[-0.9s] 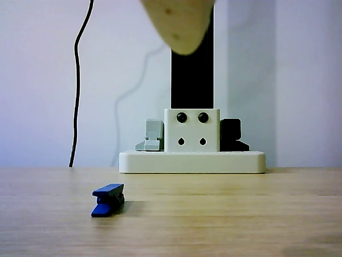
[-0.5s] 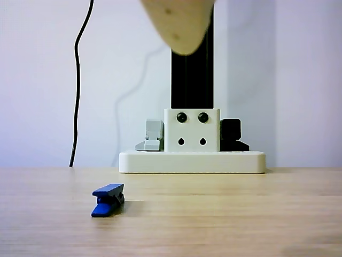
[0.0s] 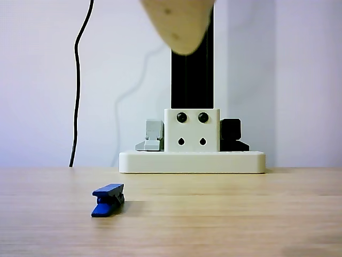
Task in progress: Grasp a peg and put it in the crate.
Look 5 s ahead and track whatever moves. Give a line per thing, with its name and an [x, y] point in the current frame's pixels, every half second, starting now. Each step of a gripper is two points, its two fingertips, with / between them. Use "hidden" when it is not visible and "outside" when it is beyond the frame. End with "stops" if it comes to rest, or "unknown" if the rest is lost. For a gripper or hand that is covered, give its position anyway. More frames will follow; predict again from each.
blue clothes peg: [108, 200] [108, 200] [108, 200] [125, 199] [153, 199] [178, 198] [187, 198] [187, 198] [195, 197] [201, 146] [200, 53]
robot gripper: [182, 51]/[184, 54] [182, 60]/[185, 63] [182, 69]/[185, 72] [185, 86]/[193, 90] [192, 108]/[207, 113] [195, 127]/[217, 132] [181, 141]/[214, 146] [153, 185]/[214, 189] [165, 202]/[214, 207] [186, 154]/[214, 158] [185, 62]/[213, 67]

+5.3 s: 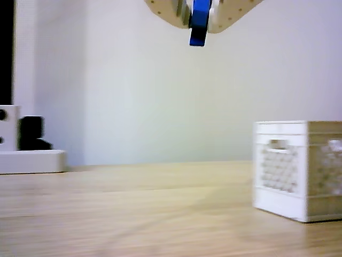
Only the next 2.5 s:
blue clothes peg: [200, 20] [200, 55] [200, 69] [218, 78] [261, 98] [305, 117]
robot gripper: [185, 28]/[212, 33] [185, 63]/[213, 67] [185, 78]/[213, 82] [187, 77]/[213, 82] [193, 72]/[213, 80] [198, 68]/[213, 77]

